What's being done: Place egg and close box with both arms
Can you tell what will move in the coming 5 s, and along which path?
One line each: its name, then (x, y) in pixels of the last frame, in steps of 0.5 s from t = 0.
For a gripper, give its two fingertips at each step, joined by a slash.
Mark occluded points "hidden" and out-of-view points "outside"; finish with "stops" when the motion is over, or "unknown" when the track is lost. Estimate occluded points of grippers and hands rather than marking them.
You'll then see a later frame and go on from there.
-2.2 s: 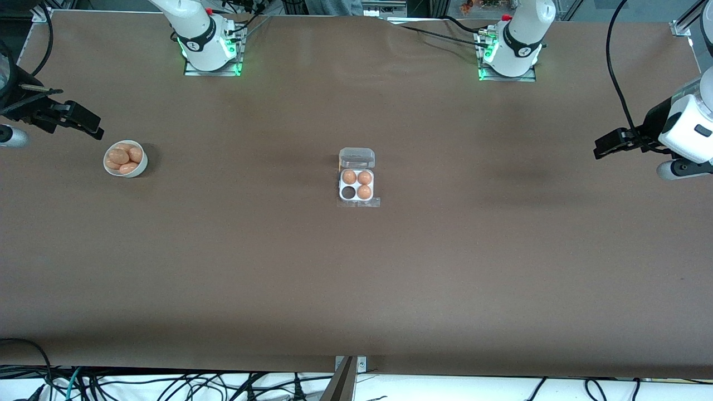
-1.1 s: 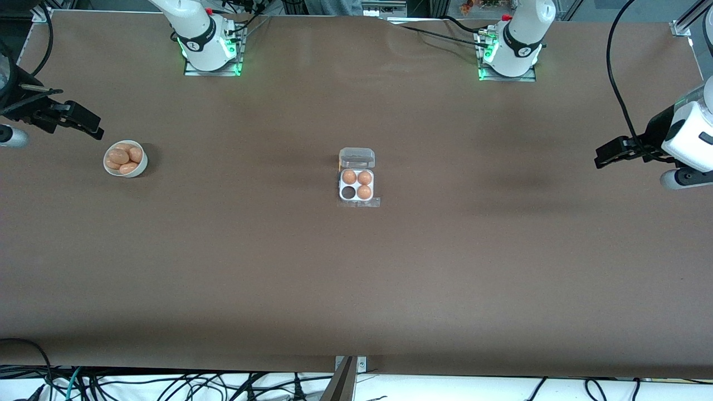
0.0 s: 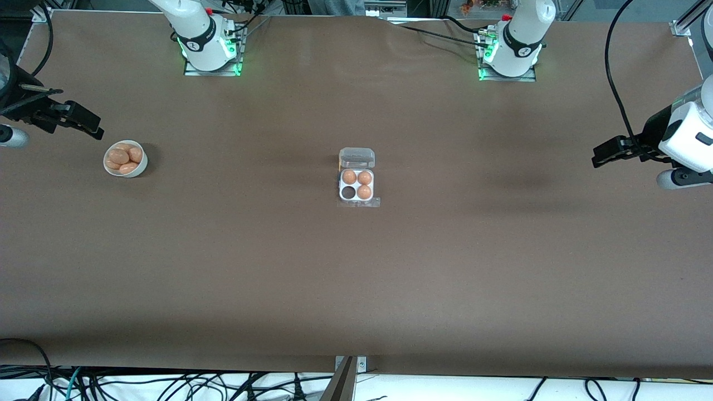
brown egg: (119, 157) (119, 157) (119, 157) (119, 157) (119, 157) (119, 157) (119, 157) (119, 157) (119, 157) (124, 160) (143, 170)
robot's right gripper: (56, 129)/(99, 135) (56, 129)/(99, 136) (69, 141)/(109, 147) (64, 160)/(99, 163) (82, 155)/(113, 153) (96, 155)/(125, 150) (100, 155)/(127, 151) (107, 156)/(127, 153) (111, 156)/(125, 154) stops

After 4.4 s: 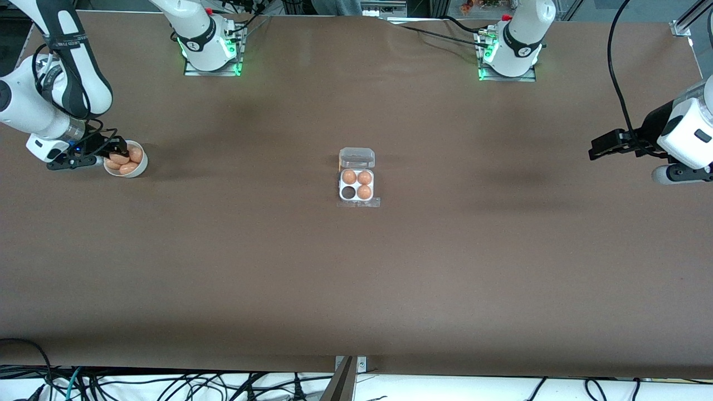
brown egg: (119, 157) (138, 167) (157, 177) (184, 187) (264, 192) (298, 190) (332, 188) hidden hidden hidden (349, 192)
robot's left gripper: (592, 155)/(635, 151) (592, 155)/(635, 151) (592, 155)/(635, 151) (593, 155)/(635, 151) (593, 154)/(635, 151) (593, 154)/(635, 151) (592, 154)/(635, 151) (593, 154)/(635, 151) (593, 154)/(635, 151) (592, 154)/(635, 151) (564, 150)/(604, 147)
robot's right gripper: (111, 156)/(126, 154) (109, 158)/(124, 156) (116, 169)/(131, 166) (175, 184)/(191, 184) (255, 186)/(271, 189) (318, 185)/(333, 189) (337, 182)/(351, 186) (342, 181)/(357, 185) (340, 184)/(358, 190) (324, 194)/(353, 204) (282, 211)/(311, 225)

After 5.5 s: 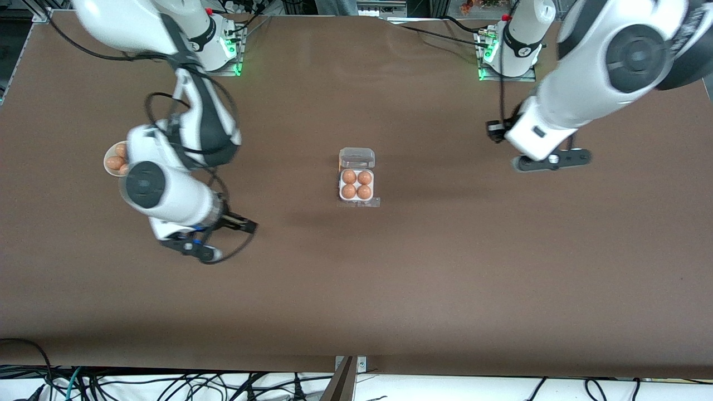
robot's left gripper: (494, 138)/(507, 136) (430, 120)/(432, 119) (397, 115)/(397, 115) (374, 115)/(375, 115) (359, 119)/(359, 119) (358, 126)/(359, 126) (360, 135)/(361, 135) (361, 144)/(361, 144) (362, 152)/(362, 152) (363, 164)/(364, 164) (387, 194)/(400, 190)
robot's right gripper: (213, 217)/(245, 228) (124, 186)/(163, 190) (57, 134)/(102, 136) (38, 130)/(83, 134) (44, 131)/(89, 136) (53, 134)/(97, 138) stops

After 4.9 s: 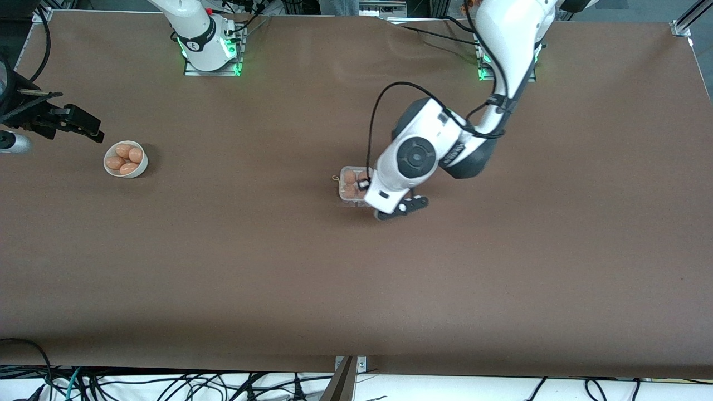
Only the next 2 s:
robot's left gripper: (373, 184)/(381, 182) (432, 206)/(464, 197) (495, 223)/(532, 208) (594, 200)/(636, 189) (619, 157)/(661, 150)

